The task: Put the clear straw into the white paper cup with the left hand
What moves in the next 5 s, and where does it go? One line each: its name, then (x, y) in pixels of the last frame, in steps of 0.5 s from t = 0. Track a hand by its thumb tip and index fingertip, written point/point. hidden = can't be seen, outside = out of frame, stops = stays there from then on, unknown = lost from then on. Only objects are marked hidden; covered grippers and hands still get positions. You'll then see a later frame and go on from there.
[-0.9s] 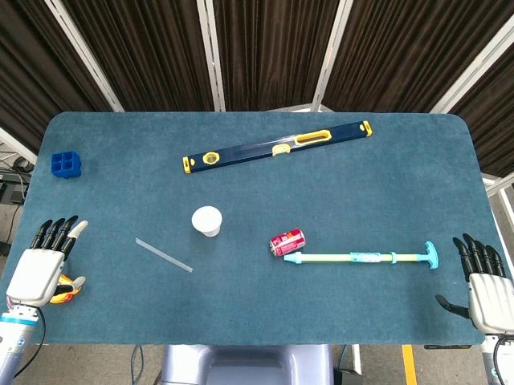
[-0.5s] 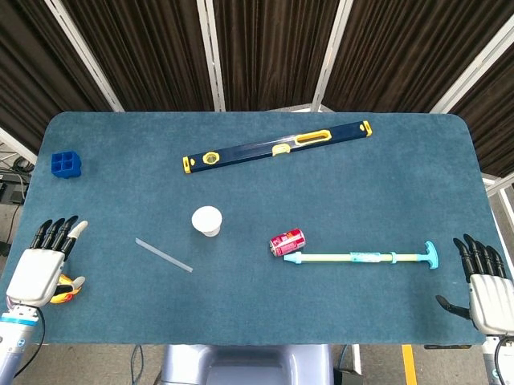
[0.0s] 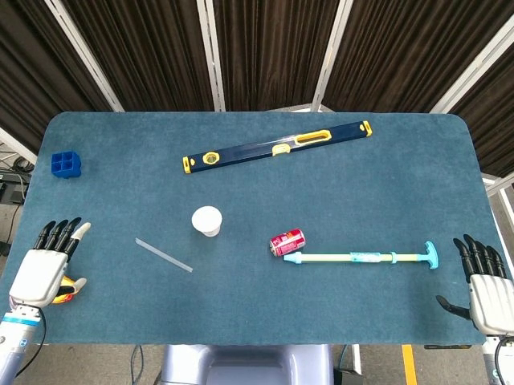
left hand: (85, 280)/(89, 224) (96, 282)/(104, 226) (125, 269)/(142, 217) (153, 266)/(160, 248) (159, 268)/(165, 255) (165, 267)/(172, 256) (168, 266)/(175, 257) stops

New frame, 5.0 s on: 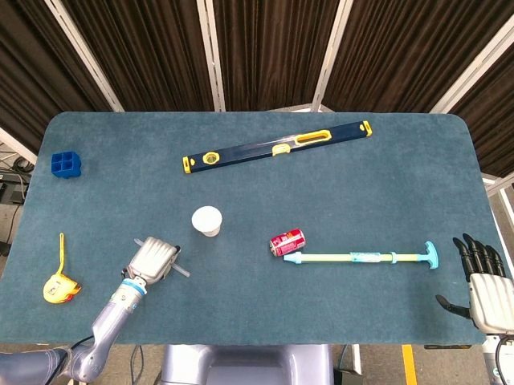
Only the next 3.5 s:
clear straw: (162, 257) (175, 241) (188, 222) (202, 214) (210, 217) (215, 221) (220, 222) (220, 222)
left hand: (169, 267)/(173, 260) (181, 250)/(183, 242) (196, 229)/(197, 221) (213, 217)/(212, 209) (218, 214)/(217, 207) (215, 218)/(214, 208) (205, 217)/(204, 202) (169, 241)/(173, 189)

